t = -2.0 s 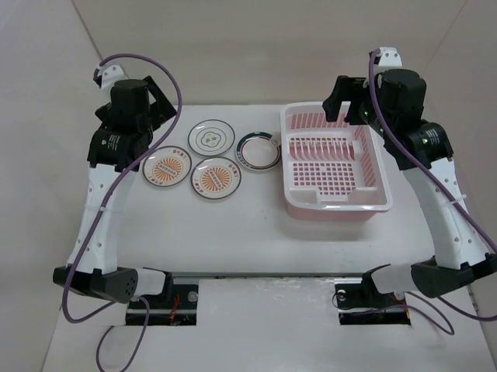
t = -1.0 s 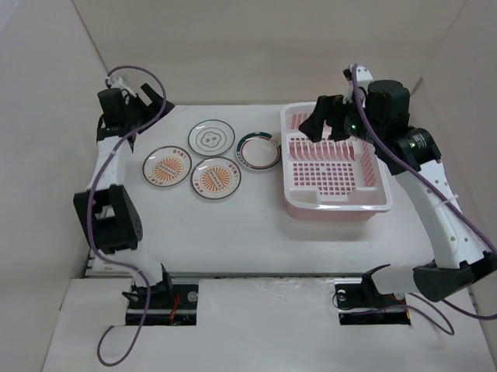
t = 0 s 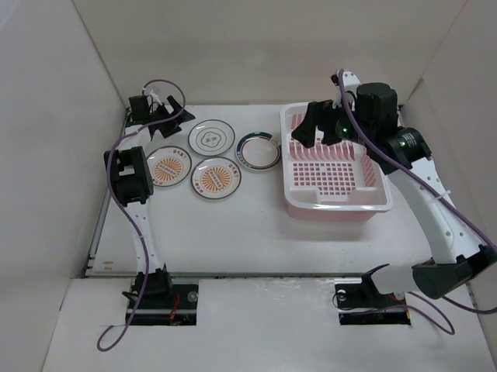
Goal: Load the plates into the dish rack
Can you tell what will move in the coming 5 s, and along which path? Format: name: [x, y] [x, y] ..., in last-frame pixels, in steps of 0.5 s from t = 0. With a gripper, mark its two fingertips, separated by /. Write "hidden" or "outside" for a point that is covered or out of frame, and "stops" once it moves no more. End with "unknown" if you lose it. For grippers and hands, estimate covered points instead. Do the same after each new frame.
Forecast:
white plate with dark flower outline: [211, 137] [211, 137] [213, 136] [217, 134] [218, 130] [215, 116] [220, 111] [220, 125] [225, 128] [225, 135] [297, 105]
robot's left gripper: [181, 128]/[193, 117] [185, 132]/[195, 122] [197, 132]/[205, 125] [197, 133]/[198, 132] [198, 131]/[199, 130] [191, 108]/[192, 107] [195, 110]/[196, 109] [198, 125]/[198, 124] [207, 121]/[207, 119] [201, 118]/[209, 103] [188, 106]/[199, 83]
robot's right gripper: [292, 133]/[316, 126] [293, 131]/[317, 124] [293, 131]/[317, 124] [292, 131]/[316, 124] [290, 135]/[314, 127] [260, 151]/[283, 132] [225, 155]/[241, 129] [225, 145]/[242, 121] [228, 140]/[231, 135] [228, 145]/[229, 143] [276, 119]/[278, 118]

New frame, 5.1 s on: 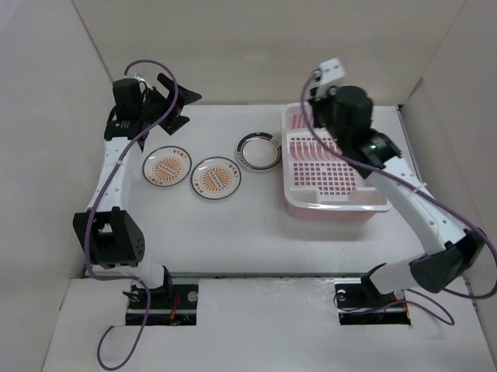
white plate with dark flower outline: [317, 97] [315, 126] [302, 131] [299, 136] [297, 136] [294, 138] stops
robot's left gripper: [189, 117]/[200, 95] [187, 136]/[201, 117] [182, 138]/[198, 120] [179, 138]/[196, 119] [176, 138]/[193, 120] [175, 140]/[192, 122] [176, 142]/[193, 124] [176, 142]/[193, 124] [150, 164]/[165, 142] [150, 197]/[159, 172] [151, 191]/[156, 171]
robot's right gripper: [309, 102]/[311, 101] [311, 126]/[313, 126] [297, 128]/[298, 128] [297, 130]/[299, 130] [295, 127]/[297, 127] [292, 133]/[294, 133] [290, 134]/[296, 134] [285, 133]/[301, 134] [284, 116]/[310, 115] [275, 119]/[298, 112] [272, 120]/[293, 111]

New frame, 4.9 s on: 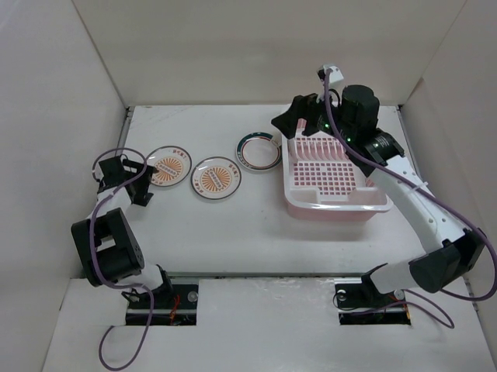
orange sunburst plate: [167, 166] [167, 166] [167, 166] [168, 165] [168, 160] [173, 153] [178, 142] [206, 138] [218, 136] [216, 136] [231, 124]
robot's left gripper: [151, 193]/[156, 171] [154, 191]/[157, 174] [157, 186]/[159, 177] [158, 185]/[159, 180] [158, 180]/[158, 177] [157, 158]/[157, 157] [163, 153]/[163, 151] [189, 144]/[189, 142] [196, 144]/[197, 142] [196, 138]/[197, 135] [189, 111]/[199, 91]
robot's right gripper: [272, 120]/[294, 112] [273, 115]/[295, 105] [274, 110]/[296, 100] [273, 110]/[295, 99] [274, 110]/[295, 99] [261, 123]/[282, 106] [215, 174]/[226, 146] [212, 169]/[221, 141] [218, 153]/[221, 146] [217, 151]/[218, 148] [229, 139]/[230, 138]

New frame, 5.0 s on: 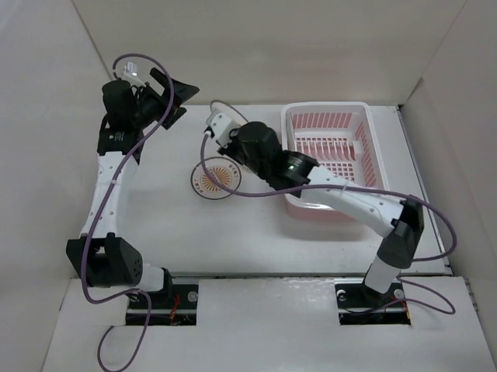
orange sunburst plate: [231, 124] [333, 70] [313, 123] [311, 127] [311, 131] [307, 134] [306, 137] stops
robot's left gripper: [186, 108]/[198, 88] [147, 150]/[171, 130] [149, 146]/[173, 127] [154, 146]/[179, 129] [154, 146]/[179, 129] [154, 146]/[178, 129] [156, 146]/[179, 129] [157, 149]/[180, 132] [177, 182]/[195, 165] [191, 181]/[202, 168] [197, 181]/[199, 179]
robot's right gripper: [232, 136]/[233, 135] [331, 84]/[333, 84] [312, 122]/[313, 122] [309, 124]/[310, 124] [310, 126]/[311, 126] [307, 131]/[308, 131] [304, 133]/[310, 134] [297, 127]/[319, 129] [306, 104]/[332, 101] [303, 101]/[328, 92] [302, 100]/[326, 89]

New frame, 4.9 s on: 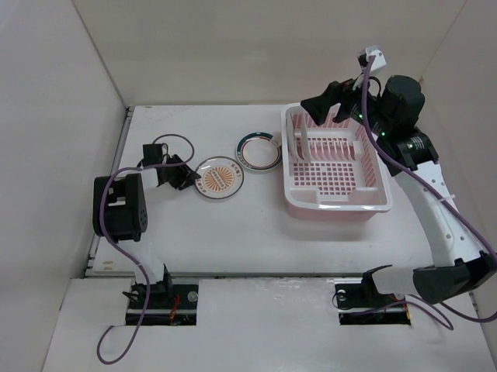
orange sunburst plate: [219, 177] [218, 169] [207, 152] [210, 150] [214, 143] [216, 143] [217, 143] [288, 96] [327, 109] [325, 125] [321, 133]
robot's left gripper: [196, 181]/[200, 177] [198, 180]/[199, 179] [186, 146]/[186, 145] [191, 154]/[192, 153] [195, 146]/[196, 145] [194, 145]/[195, 144] [199, 138]/[210, 116] [166, 150]/[187, 130] [167, 164]/[189, 147] stops
robot's right gripper: [302, 101]/[325, 90] [299, 102]/[323, 90] [238, 157]/[255, 132] [224, 169]/[233, 141] [223, 165]/[229, 144] [224, 160]/[225, 156] [225, 158]/[226, 156] [288, 109]/[289, 108] [331, 111]/[333, 110] [321, 132]/[323, 131] [321, 133]/[323, 133]

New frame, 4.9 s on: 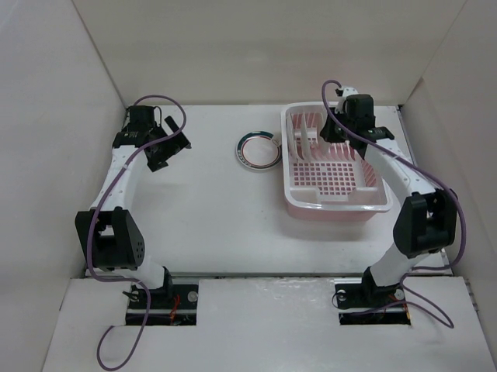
plate with green and red rim: [259, 150] [259, 150] [259, 150] [259, 150] [259, 150] [259, 150] [259, 150] [260, 147] [237, 146] [211, 134] [211, 128]
robot's left gripper: [167, 163]/[189, 146] [167, 164]/[189, 147] [168, 164]/[190, 147] [185, 163]/[204, 146] [227, 168]/[242, 154] [233, 157]/[241, 147] [238, 152]/[245, 143] [241, 150]/[241, 150] [224, 150]/[224, 150] [188, 132]/[189, 131] [192, 132]/[193, 131]
robot's right gripper: [321, 133]/[323, 133] [320, 137]/[322, 138] [315, 136]/[327, 136] [328, 108]/[355, 110] [332, 94]/[360, 90] [326, 94]/[353, 86] [319, 93]/[345, 84] [316, 91]/[342, 81] [303, 96]/[328, 84] [232, 154]/[247, 126] [226, 152]/[237, 124]

